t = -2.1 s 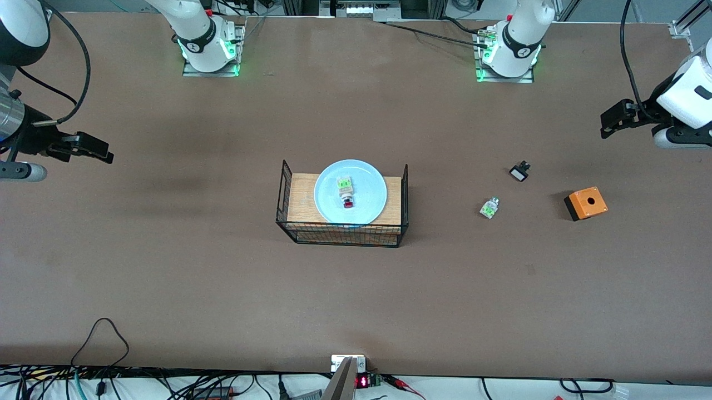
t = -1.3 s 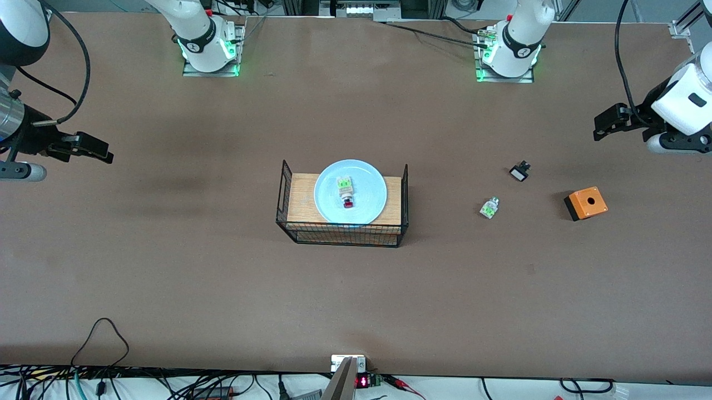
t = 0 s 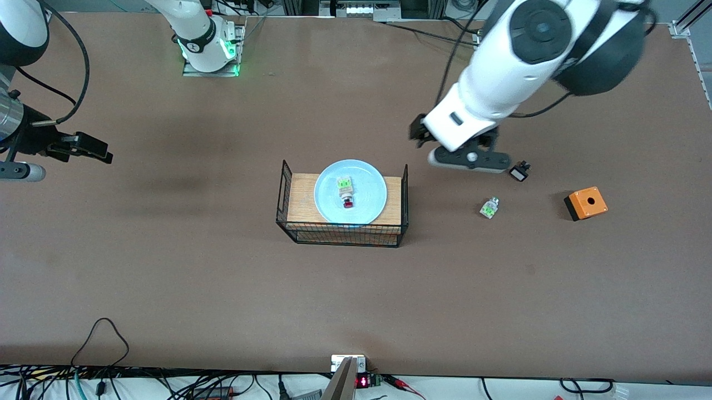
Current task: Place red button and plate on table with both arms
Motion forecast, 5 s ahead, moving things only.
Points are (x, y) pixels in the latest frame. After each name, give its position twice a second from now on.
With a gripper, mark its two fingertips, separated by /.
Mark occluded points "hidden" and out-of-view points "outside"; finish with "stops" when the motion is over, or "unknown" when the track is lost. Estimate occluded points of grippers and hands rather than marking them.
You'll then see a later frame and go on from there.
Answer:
red push button with green-white body: (346, 191) (346, 191) hidden (346, 191) (360, 193) (384, 196) hidden (514, 216) (532, 223) (528, 221) (526, 220)
robot's left gripper: (420, 143)/(461, 148) (356, 181)/(393, 183) (334, 194)/(368, 192) (338, 193)/(357, 192) (342, 197)/(357, 196) (397, 192)/(414, 191) (466, 205)/(483, 207) (517, 224)/(532, 227) (522, 227)/(536, 230) (519, 223)/(532, 226) (521, 222)/(551, 230)

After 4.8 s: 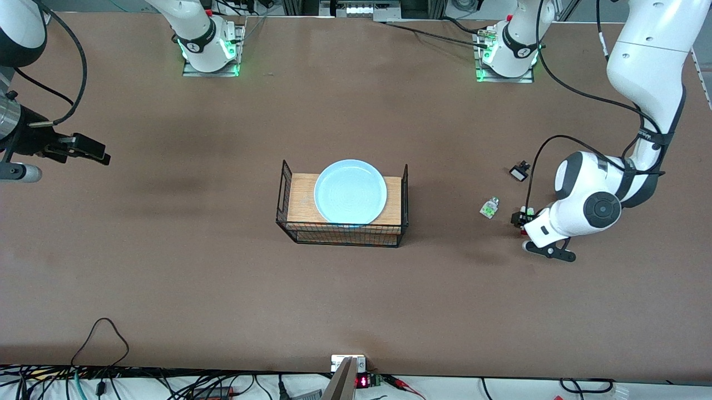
robot's left gripper: (517, 223)/(543, 230) (535, 212)/(570, 221) (572, 179)/(616, 188) (627, 145)/(680, 146) (615, 136)/(663, 136) (611, 146)/(658, 146) (601, 156)/(647, 156) (600, 155)/(646, 156) (596, 152)/(642, 153) stops
robot's right gripper: (67, 159)/(107, 161) (69, 161)/(108, 162) (68, 167)/(108, 168) (62, 172)/(103, 173) (62, 162)/(103, 164) (63, 161)/(103, 163) (63, 161)/(103, 163) (63, 161)/(103, 163) (64, 160)/(104, 162) (73, 164)/(112, 165) (114, 161)/(152, 162)

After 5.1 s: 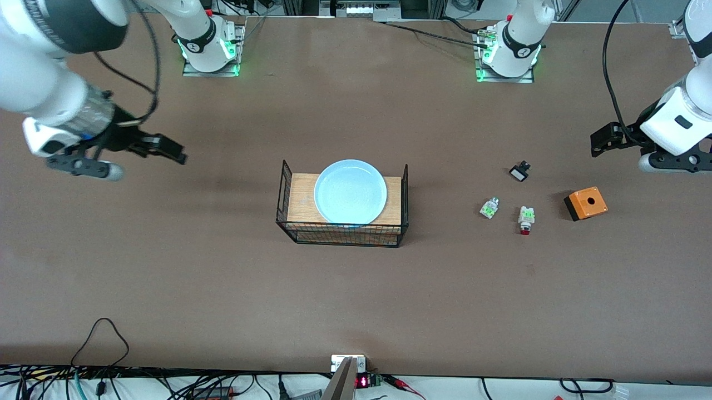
robot's right gripper: (150, 154)/(185, 161) (253, 146)/(286, 157) (297, 156)/(325, 172) (315, 163)/(340, 182) (315, 165)/(339, 185) (314, 166)/(338, 185) (316, 167)/(337, 185) (318, 171)/(335, 184) (323, 175)/(331, 182) (328, 177)/(329, 178) (329, 172)/(329, 172)

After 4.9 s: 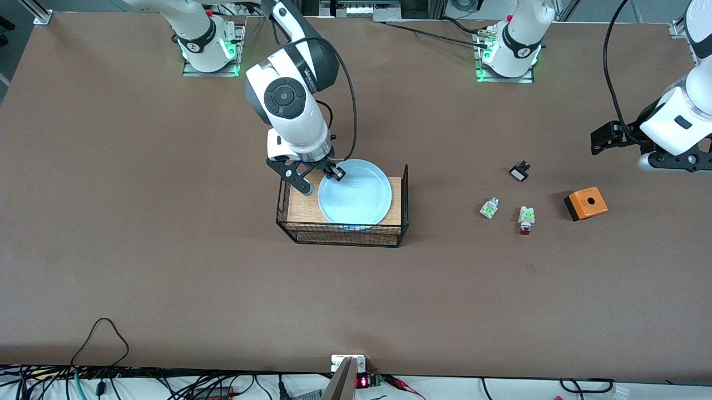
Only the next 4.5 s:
light blue plate: (355, 194) (344, 185) (283, 196) (230, 200) (193, 194) (182, 190) (191, 189) stops
robot's right gripper: (329, 174)/(330, 175) (316, 160)/(317, 160) (269, 178)/(270, 179) (160, 182)/(161, 183) (120, 180)/(120, 180) (150, 190)/(151, 190) (158, 190)/(162, 190) (140, 186)/(164, 185) (129, 178)/(163, 179) (58, 163)/(99, 167)

